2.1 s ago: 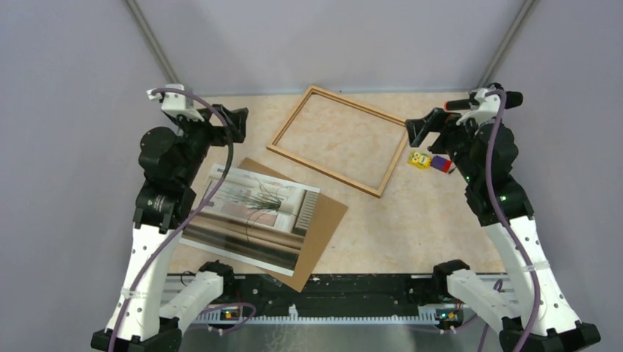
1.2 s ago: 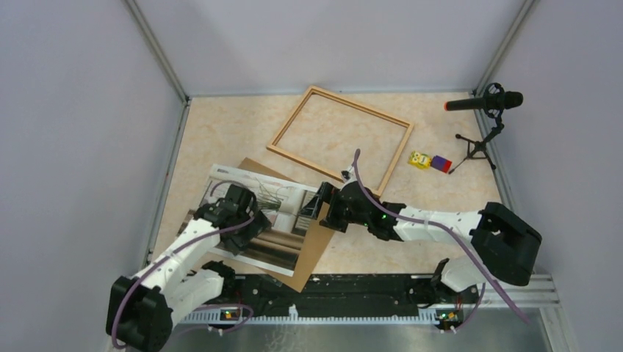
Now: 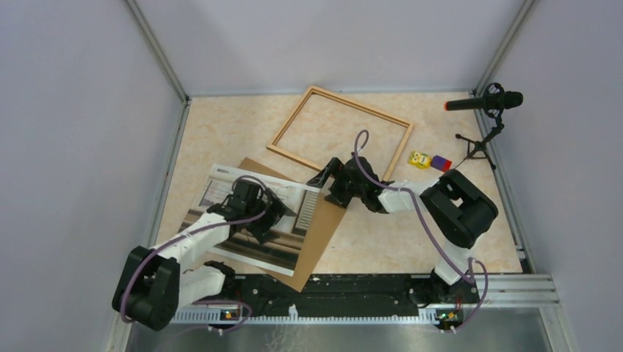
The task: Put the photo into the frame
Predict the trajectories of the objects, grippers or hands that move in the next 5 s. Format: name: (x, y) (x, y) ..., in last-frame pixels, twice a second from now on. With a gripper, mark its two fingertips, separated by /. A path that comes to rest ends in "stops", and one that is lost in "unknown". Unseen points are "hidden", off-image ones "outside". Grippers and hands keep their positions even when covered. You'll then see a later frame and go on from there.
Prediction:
robot's left gripper: (279, 236)/(295, 216) (294, 220)/(311, 204) (239, 216)/(257, 197) (252, 214)/(269, 195) (257, 211)/(272, 193) stops
robot's right gripper: (309, 183)/(325, 197) (315, 167)/(330, 183) (307, 185)/(321, 194) (303, 189)/(317, 195) (301, 188)/(314, 194) (297, 184)/(309, 192) (300, 193)/(312, 201) (305, 190)/(320, 196) (303, 189)/(317, 195) stops

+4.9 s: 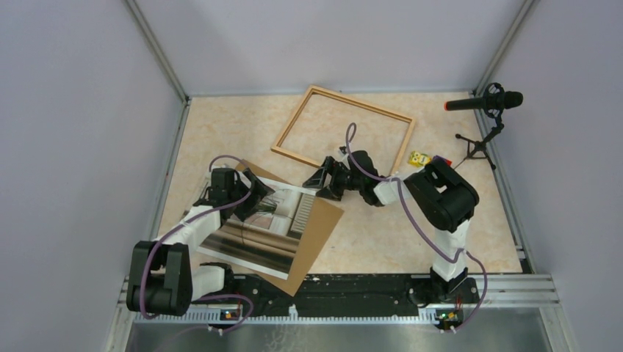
brown backing board: (267, 224) (265, 223) (264, 223) (263, 223) (264, 218) (271, 210) stops
robot's left gripper: (258, 210)/(273, 193) (257, 210)/(273, 192) (246, 212)/(266, 197) (243, 204)/(264, 189) (247, 209)/(268, 193) (250, 211)/(270, 196) (243, 224)/(263, 206) (199, 202)/(218, 181) (177, 198)/(192, 176) (183, 201)/(200, 181) (201, 190)/(215, 170)
robot's right gripper: (302, 185)/(314, 194) (303, 183)/(311, 192) (308, 206)/(327, 203) (303, 224)/(323, 217) (309, 208)/(329, 212) (316, 193)/(336, 195) (301, 214)/(319, 212) (286, 206)/(301, 206) (292, 200)/(307, 201) (302, 191)/(317, 193) (307, 185)/(322, 187)

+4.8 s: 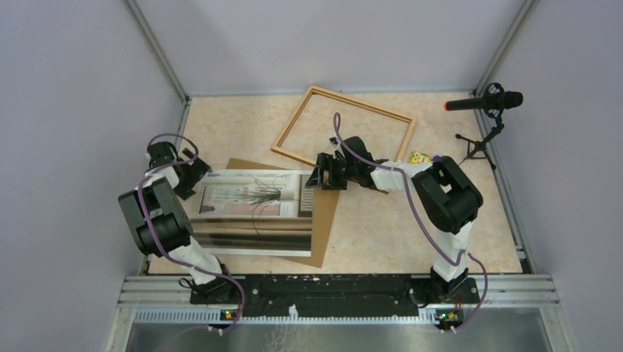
plant photo print: (253, 212) (262, 212) (266, 212) (272, 214) stops
robot's left gripper: (196, 191)/(211, 171) (204, 190)/(218, 170) (210, 186)/(222, 167) (215, 189)/(229, 168) (250, 202)/(270, 185) (261, 224)/(281, 208) stops
robot's right gripper: (307, 185)/(322, 187) (311, 181)/(326, 184) (316, 184)/(330, 188) (330, 189)/(346, 193) (332, 220)/(347, 225) (323, 221)/(334, 230) (323, 219)/(334, 228) (327, 221)/(341, 230) (321, 220)/(333, 228) (320, 217)/(331, 225) (317, 215)/(325, 220)

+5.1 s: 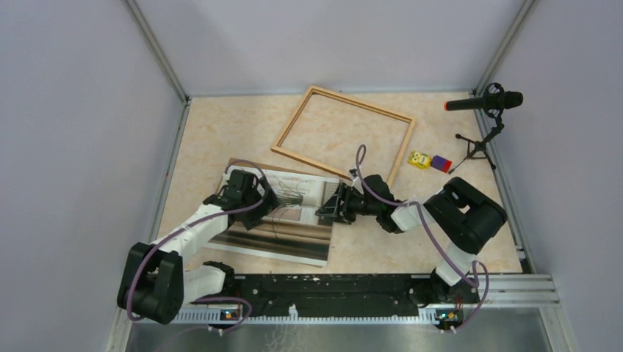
robot's left gripper: (263, 221)/(283, 205) (259, 207)/(281, 196) (249, 161)/(274, 157) (266, 154)/(290, 151) (266, 147)/(292, 145) (253, 150)/(280, 146) (250, 155)/(277, 151) stops
robot's right gripper: (316, 212)/(323, 217) (306, 209)/(306, 209) (332, 166)/(332, 166) (356, 133)/(356, 133) (366, 126)/(366, 126) (373, 121)/(373, 122) (375, 127)/(375, 127) (381, 127)/(381, 127) (381, 130)/(381, 130) stops

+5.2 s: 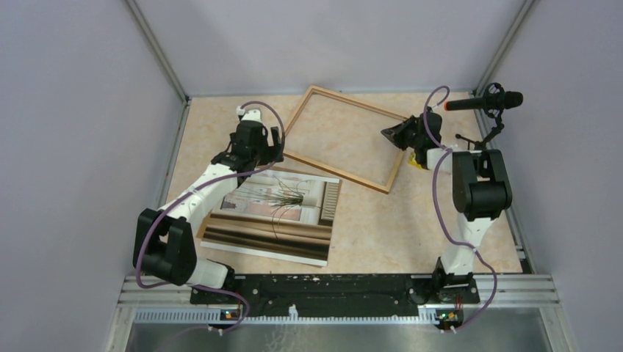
robot's left gripper: (252, 155)/(279, 151) (254, 155)/(280, 151) (254, 155)/(280, 152) (254, 155)/(280, 152) (255, 155)/(281, 152) (255, 157)/(280, 151) (259, 158)/(282, 151) (259, 156)/(283, 151) (261, 157)/(285, 154) (261, 157)/(285, 153) (261, 167)/(285, 161)
robot's right gripper: (383, 131)/(384, 132) (385, 131)/(385, 131) (386, 132)/(386, 132) (385, 133)/(385, 134) (380, 133)/(381, 135) (376, 134)/(380, 142) (378, 134)/(396, 148) (382, 145)/(408, 150) (380, 147)/(403, 152) (376, 133)/(399, 139) (326, 165)/(346, 169)

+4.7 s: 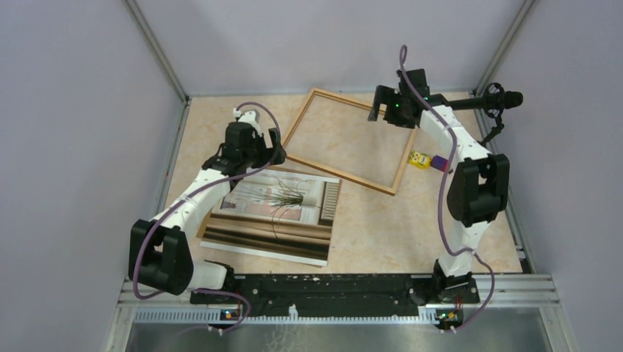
robot's left gripper: (260, 157)/(285, 153) (264, 198)/(287, 189) (267, 209)/(288, 198) (268, 208)/(289, 197) (267, 208)/(288, 197) (265, 208)/(287, 199) stops
robot's right gripper: (368, 120)/(393, 125) (322, 202)/(338, 209) (326, 216)/(338, 222) (319, 219)/(329, 225) (316, 213)/(325, 217) (313, 209)/(320, 195) (322, 230)/(325, 200) (330, 241)/(327, 216) (322, 251)/(315, 229) (323, 254)/(317, 233) (321, 261)/(314, 240)

